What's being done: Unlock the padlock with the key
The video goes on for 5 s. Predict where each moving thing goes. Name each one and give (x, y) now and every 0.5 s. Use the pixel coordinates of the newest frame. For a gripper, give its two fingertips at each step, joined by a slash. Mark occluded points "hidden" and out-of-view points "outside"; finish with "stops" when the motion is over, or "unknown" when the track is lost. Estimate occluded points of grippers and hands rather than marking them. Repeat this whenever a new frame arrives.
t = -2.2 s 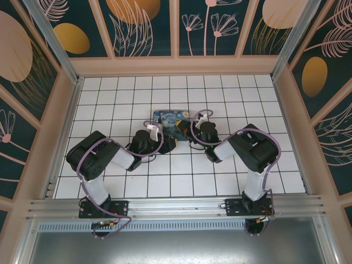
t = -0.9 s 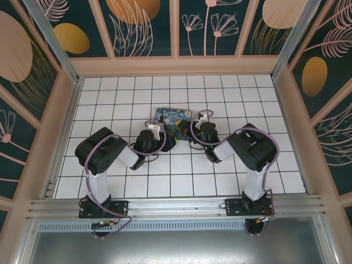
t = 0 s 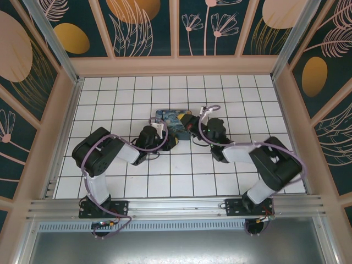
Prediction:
blue Starry Night tin box: (173, 125) (178, 128) (182, 130) (185, 131) (185, 131) (185, 131) (185, 131) (184, 130) (184, 129) (183, 127) (179, 122)
small blue padlock: hidden (179, 146) (182, 147) (183, 146) (183, 147) (183, 147) (183, 147) (183, 145) (182, 142) (181, 140) (179, 135)
robot's left gripper: (176, 140)/(177, 140) (179, 144)/(180, 144) (181, 144)/(182, 144) (183, 143)/(184, 143) (183, 144)/(183, 143) (183, 144)/(183, 144) (183, 144)/(183, 143) (183, 142)/(183, 141) (182, 140)/(182, 139) (181, 138)/(181, 137) (179, 134)/(180, 133)
robot's right gripper: (180, 116)/(180, 116) (184, 143)/(184, 143) (187, 155)/(187, 155) (192, 156)/(192, 156) (190, 156)/(190, 156) (188, 153)/(188, 153) (188, 150)/(188, 150) (188, 148)/(189, 148) (187, 146)/(187, 146) (186, 144)/(186, 144) (185, 139)/(185, 139)

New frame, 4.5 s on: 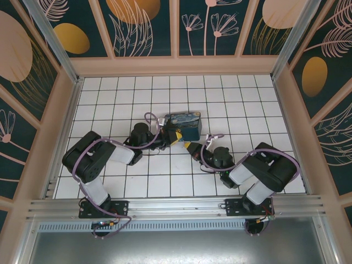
blue Starry Night tin box: (183, 127) (179, 122) (179, 121) (181, 125) (182, 130) stops
robot's left gripper: (181, 138)/(181, 137) (179, 134)/(180, 133) (178, 131)/(178, 131) (182, 138)/(182, 137) (181, 143)/(181, 142) (176, 147)/(180, 145) (171, 143)/(178, 140) (176, 136)/(177, 128) (174, 137)/(173, 128) (175, 131)/(172, 123) (174, 129)/(172, 123)
robot's right gripper: (186, 144)/(186, 144) (185, 139)/(185, 139) (185, 135)/(185, 135) (185, 132)/(185, 132) (192, 138)/(192, 138) (193, 140)/(193, 140) (191, 139)/(191, 139) (185, 128)/(185, 128) (178, 123)/(178, 123) stops

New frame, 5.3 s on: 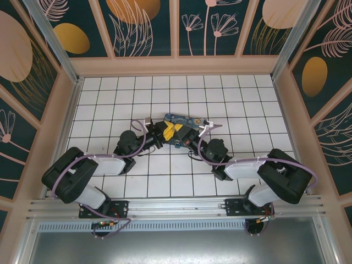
robot's left gripper: (174, 128)/(173, 125) (173, 127)/(173, 126) (174, 125)/(174, 125) (174, 120)/(174, 120) (172, 119)/(172, 119) (171, 118)/(171, 118) (171, 118)/(171, 118) (167, 118)/(170, 116) stops
robot's right gripper: (177, 125)/(177, 125) (177, 126)/(177, 126) (188, 129)/(190, 133) (188, 128)/(189, 130) (180, 121)/(181, 123) (174, 121)/(175, 122) (172, 121)/(173, 122) (172, 120)/(172, 120) (174, 122)/(174, 122) (173, 124)/(173, 124) (172, 124)/(172, 124)

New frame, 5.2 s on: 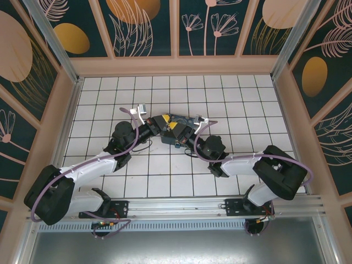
robot's left gripper: (168, 117)/(168, 117) (168, 117)/(168, 117) (168, 117)/(168, 117) (168, 116)/(168, 116) (164, 119)/(169, 116) (161, 136)/(169, 136) (164, 146)/(173, 147) (165, 145)/(173, 148) (169, 144)/(177, 147) stops
robot's right gripper: (171, 123)/(171, 124) (171, 123)/(171, 124) (170, 122)/(171, 123) (170, 123)/(170, 123) (175, 124)/(175, 124) (194, 126)/(194, 126) (195, 130)/(195, 130) (195, 130)/(195, 131) (193, 129)/(193, 129) stops

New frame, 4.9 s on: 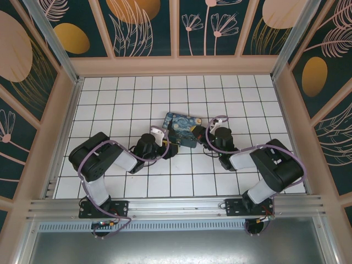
robot's left gripper: (171, 143)/(178, 146) (173, 144)/(180, 147) (177, 143)/(184, 146) (180, 144)/(186, 147) (180, 144)/(186, 145) (181, 144)/(185, 145) (180, 143)/(185, 144) (180, 142)/(184, 142) (182, 141)/(183, 141) (182, 141)/(183, 141) (182, 146)/(183, 146)
robot's right gripper: (192, 128)/(192, 128) (192, 128)/(192, 128) (191, 128)/(191, 128) (191, 128)/(191, 128) (191, 128)/(191, 128) (191, 128)/(191, 128) (191, 128)/(191, 128) (191, 128)/(191, 128) (190, 128)/(190, 128) (189, 123)/(189, 123) (192, 147)/(192, 147)

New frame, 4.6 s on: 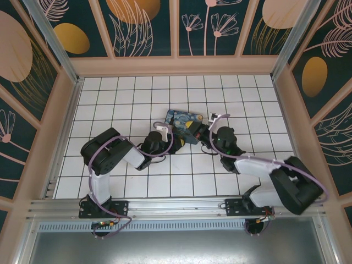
blue Starry Night tin box: (184, 127) (184, 132) (184, 136) (181, 134) (179, 131) stops
small blue padlock: hidden hidden (183, 153) (181, 151) (177, 145) stops
robot's left gripper: (181, 142)/(182, 142) (182, 147)/(183, 147) (182, 150)/(183, 149) (180, 148)/(181, 147) (176, 143)/(177, 142) stops
robot's right gripper: (188, 123)/(188, 123) (194, 151)/(194, 151) (197, 151)/(197, 151) (193, 161)/(193, 161) (186, 156)/(186, 156) (184, 156)/(184, 156) (185, 154)/(186, 154) (183, 148)/(183, 148) (182, 147)/(182, 147) stops

